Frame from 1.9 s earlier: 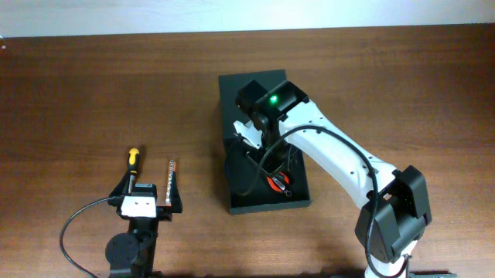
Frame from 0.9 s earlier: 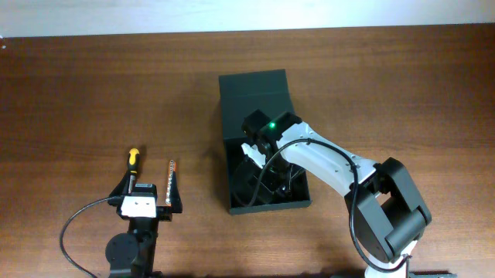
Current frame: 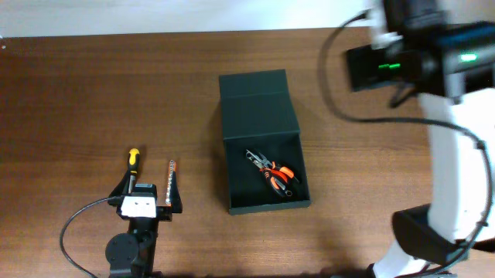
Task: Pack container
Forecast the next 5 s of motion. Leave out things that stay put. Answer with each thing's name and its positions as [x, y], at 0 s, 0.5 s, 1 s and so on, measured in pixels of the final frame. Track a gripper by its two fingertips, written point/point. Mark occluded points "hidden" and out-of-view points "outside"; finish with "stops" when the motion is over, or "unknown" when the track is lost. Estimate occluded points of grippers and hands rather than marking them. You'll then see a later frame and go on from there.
robot's left gripper: [129, 171]/[172, 173] [129, 171]/[172, 173] [130, 171]/[172, 173] [135, 173]/[177, 175] [105, 177]/[152, 174] [100, 152]/[144, 145] [103, 149]/[143, 144] [94, 146]/[132, 141] [101, 144]/[137, 144] [101, 163]/[137, 159] [106, 156]/[141, 153]
robot's right gripper: [361, 71]/[414, 59] [479, 103]/outside [449, 128]/[489, 151] stops

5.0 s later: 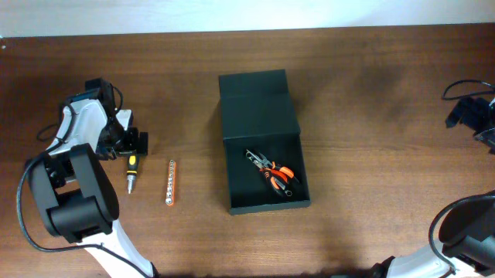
yellow and black screwdriver: [132, 169] [132, 169] [132, 169] [132, 169] [132, 169] [132, 169] [132, 169] [133, 168] [136, 147] [170, 119] [235, 127]
robot's left gripper: [106, 156]/[141, 154] [108, 153]/[143, 150] [112, 159]/[147, 157] [113, 156]/[147, 153] [113, 156]/[147, 153] [120, 157]/[142, 155] [125, 158]/[137, 157] [127, 158]/[136, 157] [132, 138]/[141, 136] [153, 96]/[162, 96] [259, 115]/[267, 120]

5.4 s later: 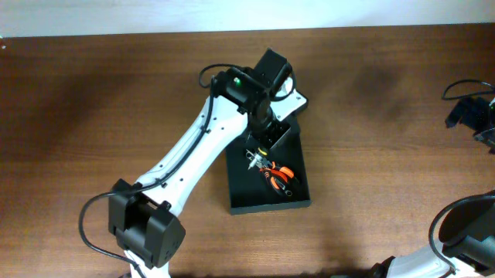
yellow and black screwdriver: [261, 154] [257, 167] [255, 173] [256, 172] [262, 165] stops
robot's left gripper: [273, 136]/[281, 143] [265, 153]/[273, 159] [263, 157]/[271, 163] [263, 157]/[271, 164] [261, 154]/[275, 165] [254, 85]/[287, 107] [173, 87]/[214, 97] [162, 97]/[204, 101] [147, 143]/[192, 146] [156, 175]/[195, 169] [156, 178]/[193, 174]

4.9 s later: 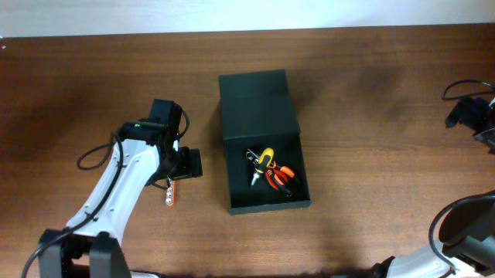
robot's left gripper: [156, 177]/[193, 171] [143, 177]/[180, 175] [145, 181]/[181, 179] [148, 189]/[183, 186] [148, 185]/[183, 182] [149, 184]/[184, 181] [150, 184]/[184, 181] [160, 181]/[181, 179] [167, 181]/[179, 180] stops

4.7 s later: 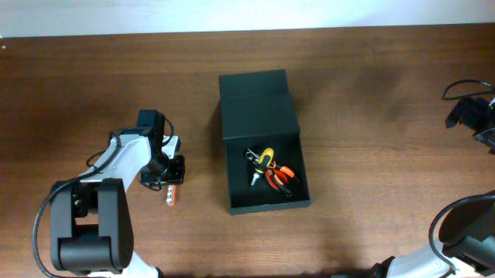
orange socket rail: [172, 183] [172, 183] [171, 183] [170, 184] [205, 175] [250, 164] [277, 163] [273, 175] [263, 182] [256, 183] [255, 184]
robot's left gripper: [167, 182]/[179, 181] [163, 183]/[176, 183] [164, 184]/[173, 183] [166, 187]/[171, 187] [173, 139]/[178, 140] [254, 152]/[258, 155] [274, 161]/[278, 164] [272, 170]/[277, 174] [273, 166]/[281, 172] [253, 59]/[291, 78] [175, 58]/[217, 63]
robot's right gripper: [449, 126]/[488, 150] [449, 126]/[488, 150] [449, 126]/[488, 150] [449, 126]/[488, 150] [448, 126]/[488, 150] [448, 126]/[488, 150] [448, 126]/[488, 150] [449, 126]/[488, 150] [448, 126]/[488, 150] [448, 126]/[488, 150] [444, 109]/[478, 135]

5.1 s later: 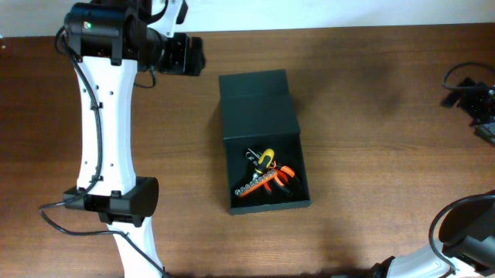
robot's left gripper: [175, 62]/[210, 64] [199, 96]/[199, 96] [209, 132]/[209, 132] [217, 135]/[217, 135] [218, 134]/[218, 134] [218, 133]/[218, 133] [218, 134]/[218, 134] [218, 134]/[218, 134] [218, 133]/[218, 133] [220, 130]/[220, 130] [223, 124]/[223, 124]
robot's right gripper: [441, 102]/[472, 128] [409, 96]/[410, 96] [356, 108]/[356, 108] [343, 108]/[343, 108] [320, 116]/[320, 116] [307, 116]/[307, 116] [298, 116]/[298, 116] [297, 122]/[297, 122] [297, 122]/[297, 122] [292, 120]/[292, 120] [290, 119]/[290, 119]

